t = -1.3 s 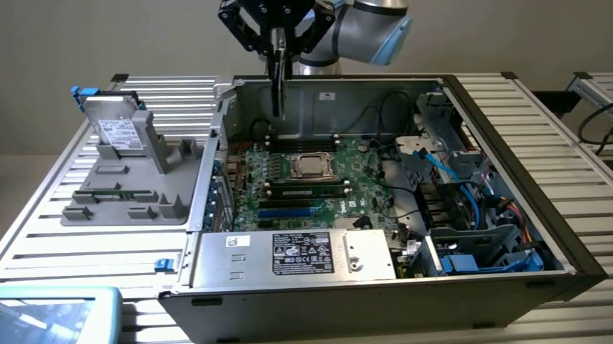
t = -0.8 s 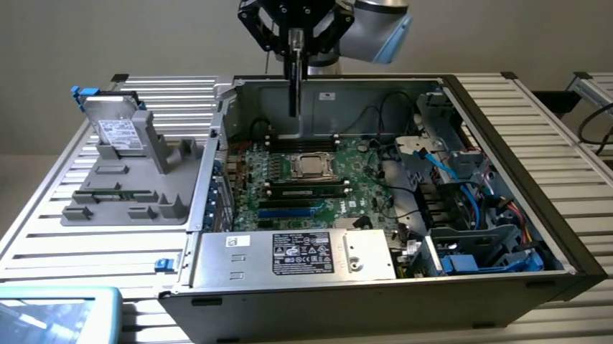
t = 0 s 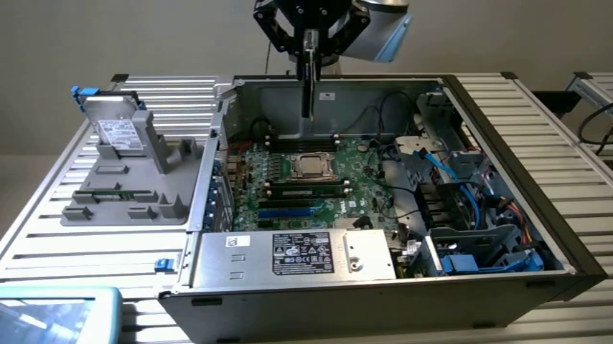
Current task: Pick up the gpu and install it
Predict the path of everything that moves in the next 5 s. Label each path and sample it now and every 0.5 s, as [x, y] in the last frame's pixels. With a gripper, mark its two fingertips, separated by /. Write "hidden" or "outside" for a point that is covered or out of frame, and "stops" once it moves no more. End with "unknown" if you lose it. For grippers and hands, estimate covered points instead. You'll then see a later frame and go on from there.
graphics card: [308, 80] [314, 82] [320, 84] [326, 85] [331, 87] stops
gripper: [313, 74]/[300, 73] [317, 75]/[303, 74] [321, 78]/[308, 78] [326, 81]/[313, 80] [334, 82]/[320, 81] [340, 82]/[326, 82] [340, 82]/[326, 82] [340, 82]/[326, 82] [338, 82]/[325, 82] stops

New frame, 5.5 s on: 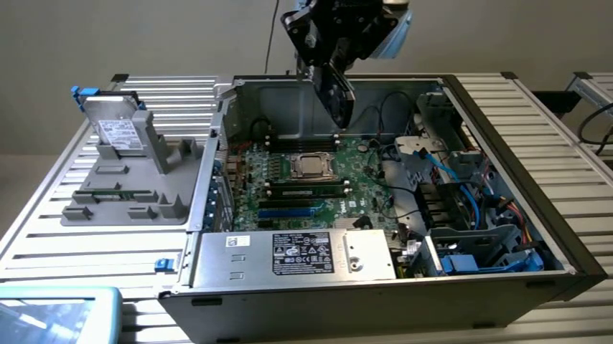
graphics card: [331, 88] [328, 88] [326, 88] [323, 88] [321, 87] [318, 87] [316, 87] [314, 87] stops
gripper: [332, 82]/[319, 84] [330, 83]/[318, 85] [328, 83]/[316, 86] [326, 84]/[315, 87] [324, 85]/[314, 89] [322, 85]/[313, 90] [321, 86]/[312, 92] [320, 87]/[312, 93] [319, 89]/[312, 95] stops

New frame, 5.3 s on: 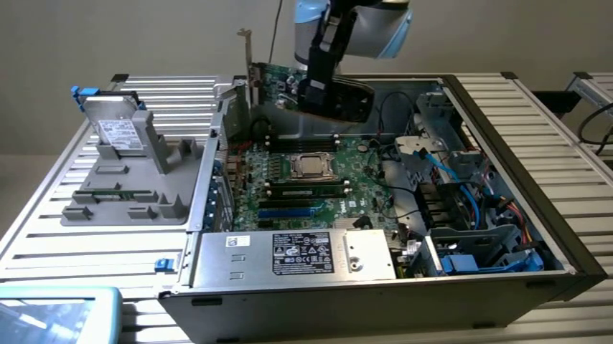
graphics card: [310, 92] [312, 94] [312, 96] [313, 98] [313, 100] [314, 101] [313, 104] [307, 108] [305, 113] [304, 119] [302, 125]
gripper: [317, 92]/[314, 99] [319, 93]/[317, 101] [322, 95]/[321, 103] [324, 96]/[324, 104] [324, 96]/[324, 104] [324, 99]/[324, 107] [322, 101]/[323, 109] [316, 105]/[317, 113] [316, 111]/[316, 119] [312, 117]/[312, 125] [310, 123]/[310, 131]

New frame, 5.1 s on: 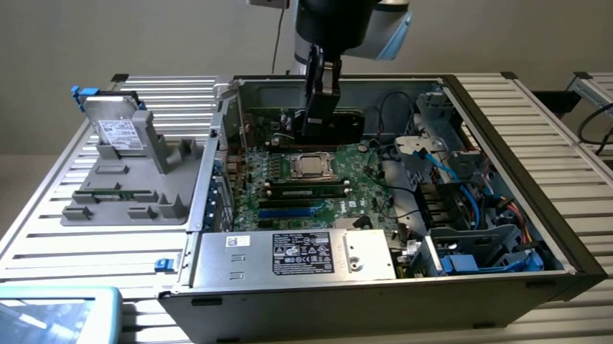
graphics card: [302, 126] [301, 132] [300, 139] [297, 146] [295, 152] [294, 158] [293, 163] [292, 169] [291, 174] [290, 179] [289, 182]
gripper: [310, 124]/[310, 132] [310, 129]/[310, 137] [309, 137]/[309, 145] [306, 143]/[306, 152] [304, 150]/[305, 159] [303, 156]/[304, 165] [302, 161]/[302, 171] [301, 166]/[302, 175] [300, 171]/[301, 180] [299, 175]/[300, 184] [297, 179]/[298, 188]

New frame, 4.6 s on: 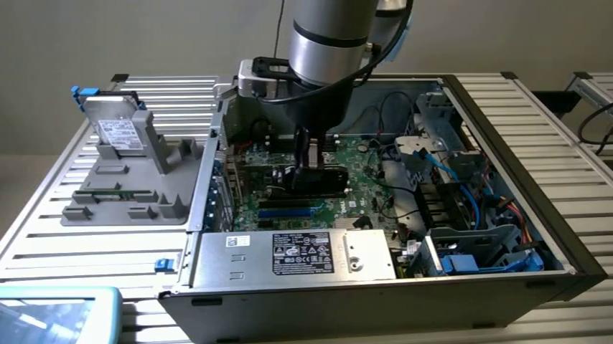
graphics card: [290, 180] [288, 183] [286, 186] [284, 190] [283, 191] [281, 192] [280, 192] stops
gripper: [299, 176]/[299, 185] [296, 180]/[297, 189] [293, 184]/[294, 193] [292, 187]/[292, 196] [292, 188]/[292, 197] [291, 189]/[291, 198] [289, 189]/[290, 198] stops

